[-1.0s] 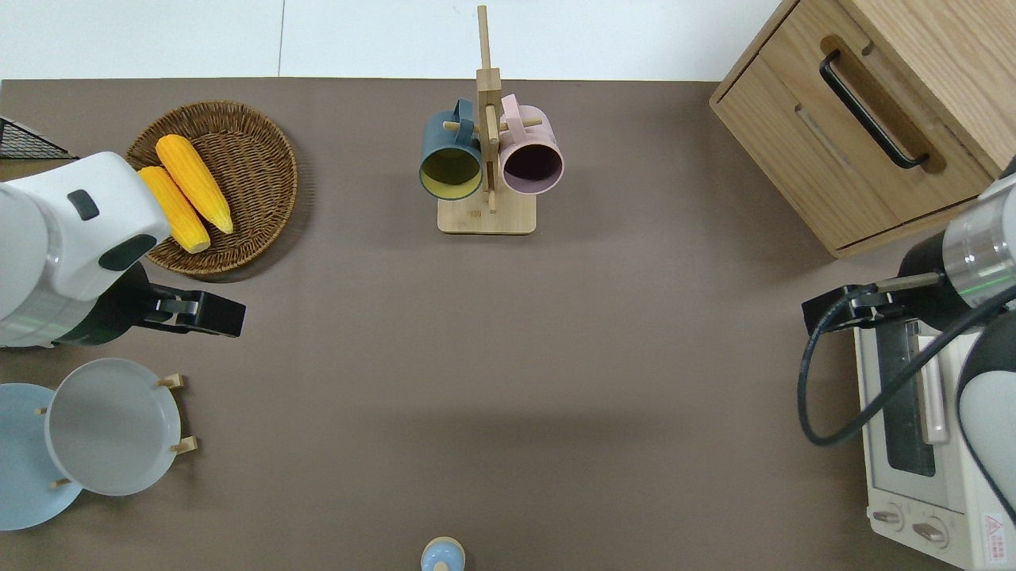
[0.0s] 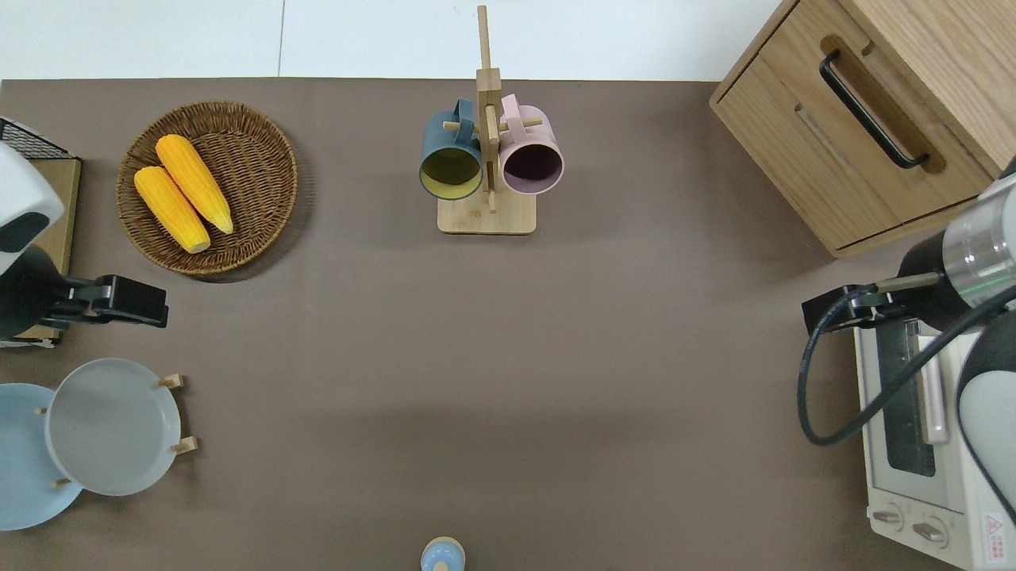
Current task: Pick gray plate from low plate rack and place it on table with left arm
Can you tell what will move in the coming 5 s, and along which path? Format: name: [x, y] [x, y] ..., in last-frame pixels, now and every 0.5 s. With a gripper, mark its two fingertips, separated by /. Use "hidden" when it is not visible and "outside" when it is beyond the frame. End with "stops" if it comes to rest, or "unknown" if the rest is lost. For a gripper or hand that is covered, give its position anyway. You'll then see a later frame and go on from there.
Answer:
gray plate: [114, 427] [114, 427] [114, 427] [114, 427] [114, 427] [114, 427] [111, 425] [108, 423] [98, 423] [69, 424] [135, 408]
left gripper: [165, 308]/[163, 312] [128, 346]/[128, 350] [92, 383]/[92, 387] [58, 418]/[60, 422] [72, 415]/[76, 418] [90, 411]/[95, 415] [81, 409]/[85, 413] [73, 407]/[76, 411] [56, 406]/[60, 410] [17, 406]/[22, 411] [88, 393]/[92, 398]

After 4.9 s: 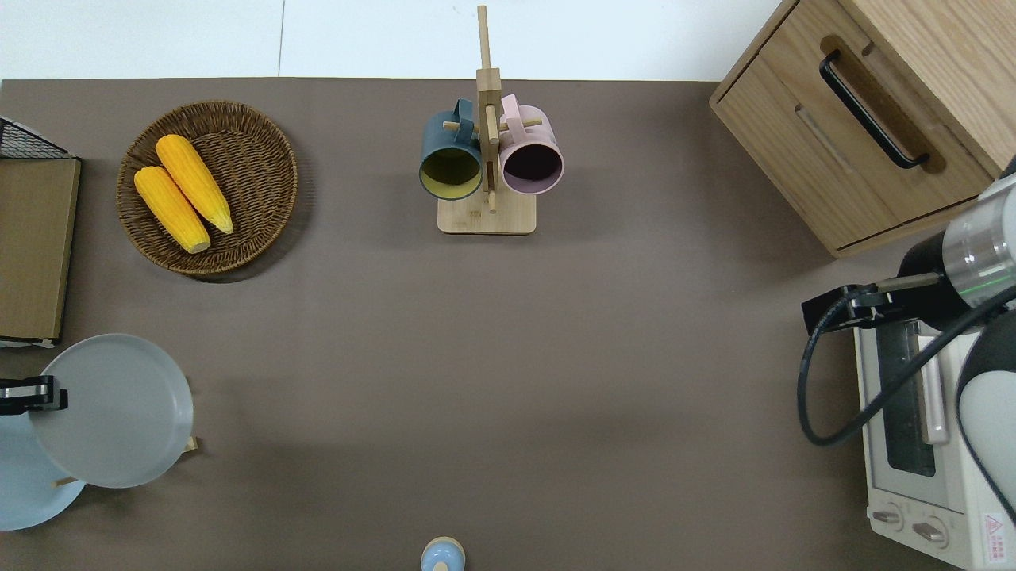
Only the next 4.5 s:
gray plate: [111, 409] [199, 406] [257, 405] [289, 400] [307, 397] [320, 395] stops
left gripper: [63, 395]/[68, 400] [154, 389]/[158, 392] [216, 384]/[218, 388] [252, 377]/[252, 382] [274, 375]/[272, 380] [288, 374]/[285, 379] [266, 368]/[265, 373] [216, 346]/[216, 351] [153, 324]/[155, 329] [119, 312]/[122, 317]

